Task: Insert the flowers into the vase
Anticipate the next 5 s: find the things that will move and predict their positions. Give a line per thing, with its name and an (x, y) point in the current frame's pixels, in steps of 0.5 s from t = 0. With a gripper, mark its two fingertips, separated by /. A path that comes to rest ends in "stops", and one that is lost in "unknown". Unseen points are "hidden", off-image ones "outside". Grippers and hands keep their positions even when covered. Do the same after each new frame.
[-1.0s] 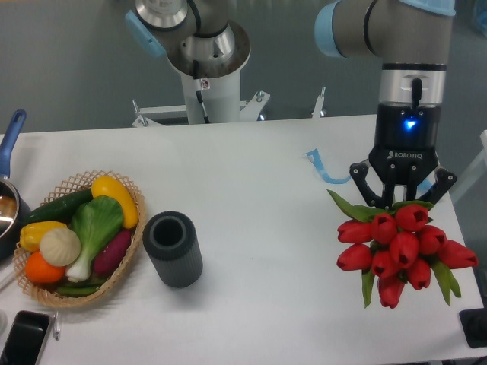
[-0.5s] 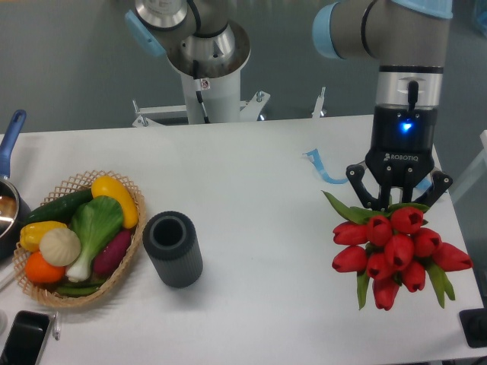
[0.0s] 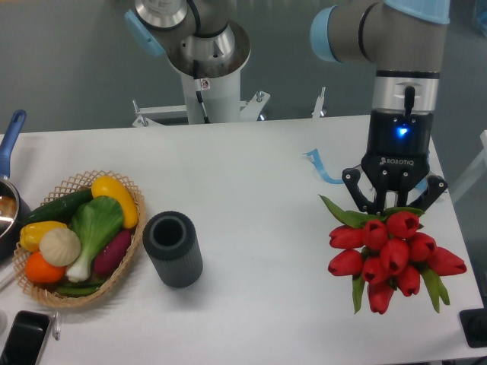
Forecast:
red tulip bouquet: (392, 250) (350, 265) (274, 251) (202, 195) (173, 160) (161, 155) (149, 149) (144, 151) (142, 158) (147, 173) (155, 201)
gripper: (393, 241)/(376, 239) (365, 256)/(349, 253) (292, 268)/(275, 262) (209, 224)/(196, 211) (171, 179)/(161, 167) (151, 177)/(142, 164) (150, 182)/(142, 170) (153, 189)/(145, 176) (144, 190)/(136, 177) (148, 201)/(140, 188) (161, 228)/(153, 216)

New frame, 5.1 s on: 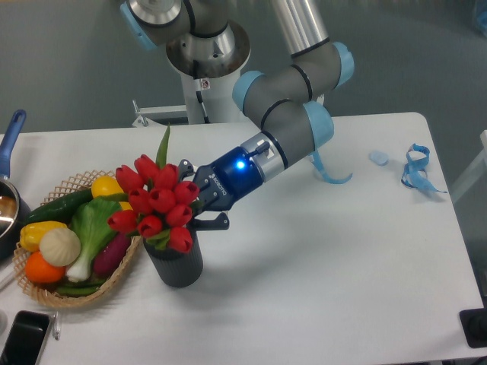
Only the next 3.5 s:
red tulip bouquet: (157, 208) (157, 212) (161, 218) (171, 227) stops
gripper: (162, 230)/(154, 218) (163, 234)/(155, 222) (176, 241)/(156, 212) (194, 248)/(165, 210) (206, 238)/(175, 204) (268, 223)/(231, 199) (367, 169)/(318, 160) (404, 115)/(363, 91)

